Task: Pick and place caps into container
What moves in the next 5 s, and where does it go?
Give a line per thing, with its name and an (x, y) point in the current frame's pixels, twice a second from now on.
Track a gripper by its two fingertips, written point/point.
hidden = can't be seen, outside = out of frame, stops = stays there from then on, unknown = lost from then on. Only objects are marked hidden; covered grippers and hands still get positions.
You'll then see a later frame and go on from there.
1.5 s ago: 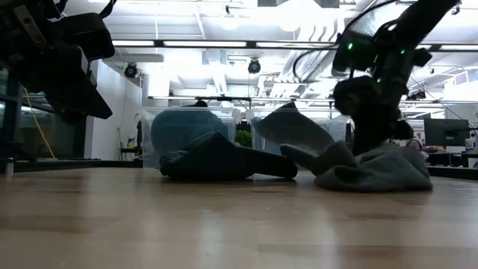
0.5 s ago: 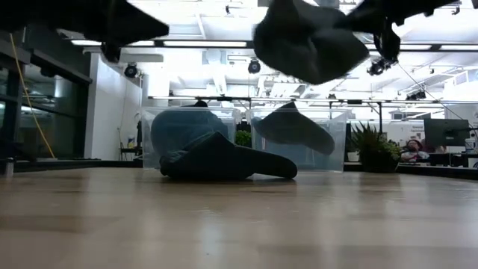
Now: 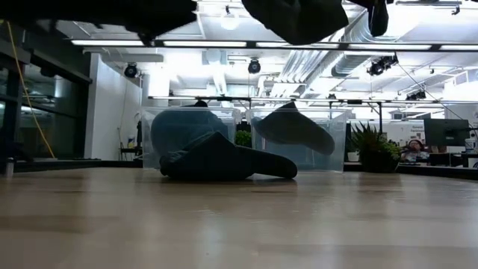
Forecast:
light gray cap: (295, 6) (297, 4) (298, 2) (298, 4) (302, 10) (296, 42) (277, 74) (282, 61) (277, 66) (280, 61) (281, 58)
robot's left gripper: (196, 16)/(197, 6) (260, 24)/(268, 16) (272, 16)/(283, 8) (273, 17)/(274, 17) (275, 26)/(275, 26) (271, 38)/(271, 38) (276, 44)/(276, 43) (270, 29)/(270, 29) (264, 42)/(264, 42) (270, 32)/(270, 32) (270, 32)/(270, 32)
robot's right gripper: outside outside outside outside outside outside outside (335, 7)/(333, 9) (325, 62)/(321, 48) (316, 75)/(319, 61) (306, 87)/(310, 80)

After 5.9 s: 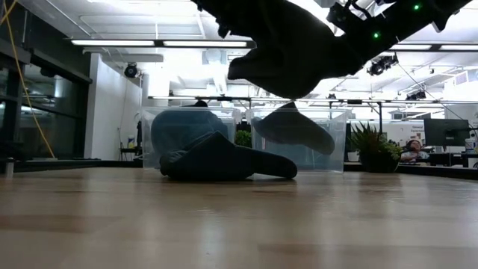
light gray cap: (282, 51) (294, 42) (302, 36) (299, 46) (296, 56) (294, 65) (293, 75) (292, 84) (291, 94) (292, 107) (296, 118)
gray-beige cap: (294, 130) (294, 130) (294, 130) (294, 130) (294, 130) (294, 130) (294, 130) (294, 130) (295, 140) (297, 149) (297, 149)
robot's left gripper: (266, 38)/(268, 36) (245, 46)/(249, 51) (242, 51)/(245, 56) (233, 61)/(236, 60) (228, 52)/(229, 47) (229, 43)/(226, 33) (234, 37)/(231, 27) (240, 44)/(237, 34) stops
robot's right gripper: (307, 81)/(307, 81) (316, 84)/(316, 84) (323, 53)/(323, 54) (315, 63)/(315, 64) (320, 61)/(320, 61) (320, 92)/(320, 92) (325, 101)/(325, 102) (325, 100)/(325, 100) (323, 106)/(323, 107) (323, 109)/(323, 111) (328, 114)/(328, 119)

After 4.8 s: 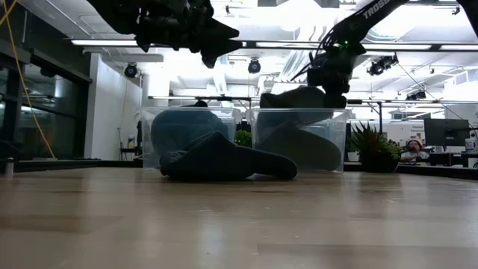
light gray cap: (295, 116) (296, 121) (297, 126) (296, 131) (295, 136) stops
robot's left gripper: (240, 45)/(237, 35) (240, 45)/(237, 35) (240, 46)/(237, 35) (240, 46)/(237, 35) (240, 47)/(236, 37) (234, 67)/(232, 57) (212, 108)/(212, 99) (187, 128)/(188, 122) (175, 137)/(177, 132) stops
robot's right gripper: (324, 112)/(325, 117) (324, 104)/(325, 109) (311, 94)/(311, 94) (300, 104)/(300, 104) (302, 121)/(302, 121) (294, 91)/(294, 91) (293, 49)/(293, 49) (292, 82)/(292, 82) (304, 101)/(304, 101) (293, 139)/(283, 132) (286, 173)/(274, 158)

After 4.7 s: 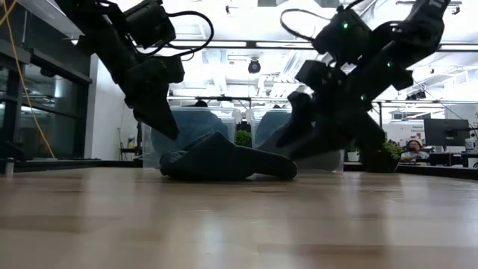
dark blue cap: (223, 159) (221, 157) (220, 155) (213, 149) (211, 149) (208, 145) (221, 96) (239, 36) (258, 0) (256, 4) (232, 15)
robot's left gripper: (175, 137)/(177, 133) (176, 137)/(177, 132) (159, 138)/(160, 135) (146, 114)/(147, 111) (142, 114)/(143, 111) (145, 118)/(146, 116) (146, 114)/(149, 114) (162, 100)/(163, 98) (192, 32)/(185, 14) (193, 32)/(192, 7) (206, 38)/(206, 14)
robot's right gripper: (290, 157)/(277, 145) (284, 174)/(274, 159) (277, 165)/(276, 164) (272, 158)/(272, 158) (266, 154)/(266, 154) (262, 149)/(262, 148) (269, 108)/(269, 107) (305, 41)/(305, 41) outside outside (327, 22)/(326, 21)

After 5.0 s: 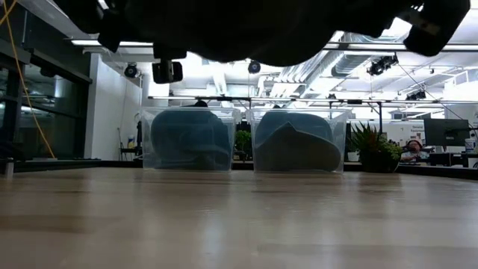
dark blue cap: (232, 15) (223, 16) (213, 22) (211, 27) (211, 36) (214, 66) (229, 75) (246, 55) (249, 39) (244, 31) (242, 28)
robot's left gripper: (206, 38)/(206, 14) (197, 63)/(200, 39) (197, 64)/(200, 41) (197, 78)/(201, 59) (201, 69)/(201, 69) (202, 72)/(202, 71) (222, 65)/(222, 65) (231, 46)/(231, 45) (225, 24)/(225, 24) (220, 21)/(220, 21) (217, 16)/(217, 16)
robot's right gripper: (327, 22)/(326, 21) (312, 27)/(312, 27) (296, 41)/(296, 41) (287, 39)/(287, 39) (288, 44)/(287, 43) (288, 49)/(276, 45) (296, 47)/(289, 43) (308, 36)/(307, 42) (295, 23)/(298, 33) (273, 24)/(280, 33) (256, 25)/(267, 38)

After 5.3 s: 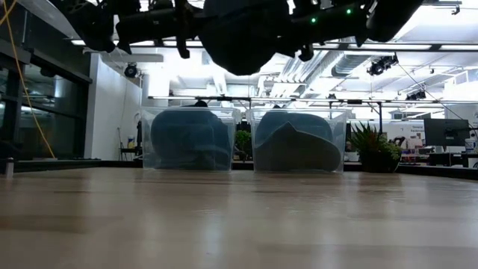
dark blue cap: (243, 30) (245, 28) (243, 27) (242, 24) (242, 41) (243, 45) (228, 42) (207, 46) (209, 43) (212, 40) (213, 39)
robot's left gripper: (218, 15)/(218, 15) (218, 14)/(218, 14) (215, 11)/(215, 11) (216, 17)/(217, 11) (198, 9)/(205, 3) (170, 13)/(180, 10) (158, 12)/(166, 9) (157, 25)/(165, 25) (171, 34)/(177, 32) (178, 38)/(183, 36) (183, 46)/(188, 43)
robot's right gripper: (247, 35)/(260, 46) (251, 25)/(264, 33) (257, 30)/(258, 31) (248, 29)/(249, 29) (256, 44)/(256, 44) (256, 47)/(256, 47) (233, 35)/(233, 35) (216, 35)/(216, 35) (218, 26)/(218, 26) (222, 32)/(223, 32) (220, 28)/(220, 28)

